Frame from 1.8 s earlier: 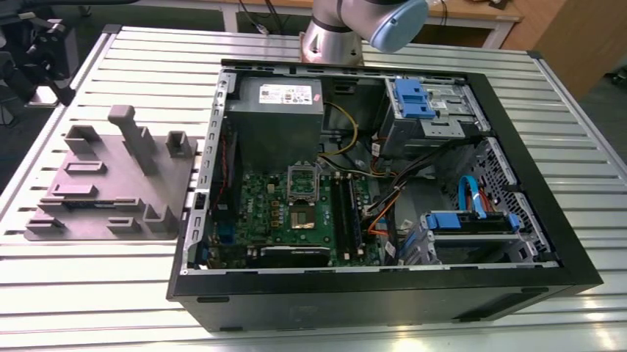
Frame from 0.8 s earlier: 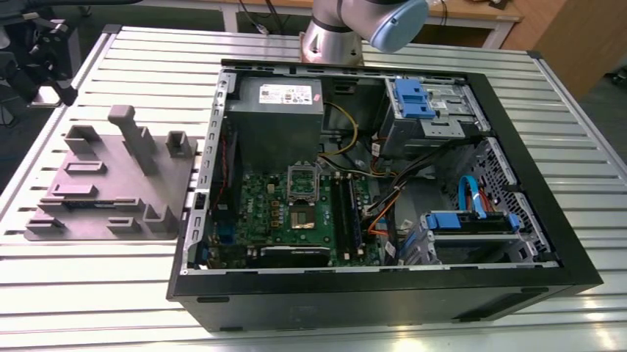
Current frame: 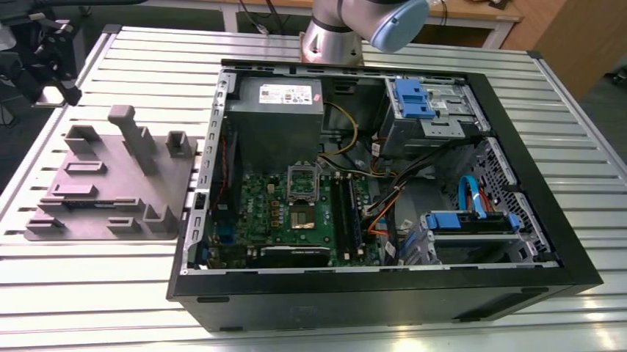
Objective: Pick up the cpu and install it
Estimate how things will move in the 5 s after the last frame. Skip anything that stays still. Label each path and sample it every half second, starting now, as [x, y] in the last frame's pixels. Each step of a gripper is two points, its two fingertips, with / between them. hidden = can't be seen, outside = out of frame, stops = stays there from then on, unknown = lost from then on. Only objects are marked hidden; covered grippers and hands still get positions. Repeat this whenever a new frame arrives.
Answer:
thin square CPU chip: [51, 106] [53, 106] [55, 106] [57, 106] [59, 106] [61, 106] [62, 106] [63, 106] stops
gripper: [77, 110]/[45, 109] [79, 110]/[48, 109] [82, 110]/[50, 109] [83, 110]/[52, 109] [85, 110]/[54, 109] [87, 110]/[55, 110] [87, 110]/[56, 110] stops

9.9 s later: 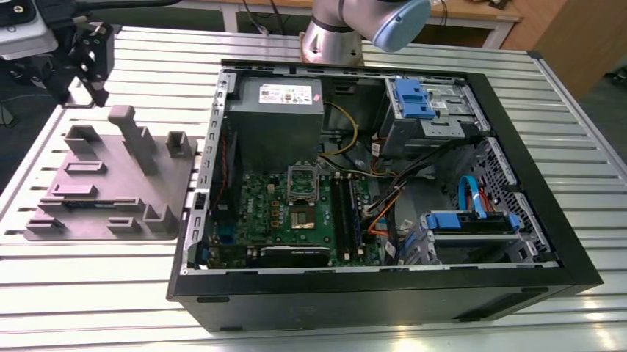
thin square CPU chip: [79, 106] [81, 106] [82, 106] [83, 106] [84, 106] [87, 106] [90, 106] [94, 106] [96, 107] [98, 107] [103, 107]
gripper: [104, 110]/[73, 110] [105, 110]/[74, 110] [106, 110]/[75, 110] [108, 110]/[77, 110] [109, 110]/[78, 110] [110, 110]/[79, 110] [111, 110]/[80, 110] [112, 110]/[81, 110] [120, 110]/[89, 110] [122, 110]/[91, 110] [129, 110]/[99, 110]

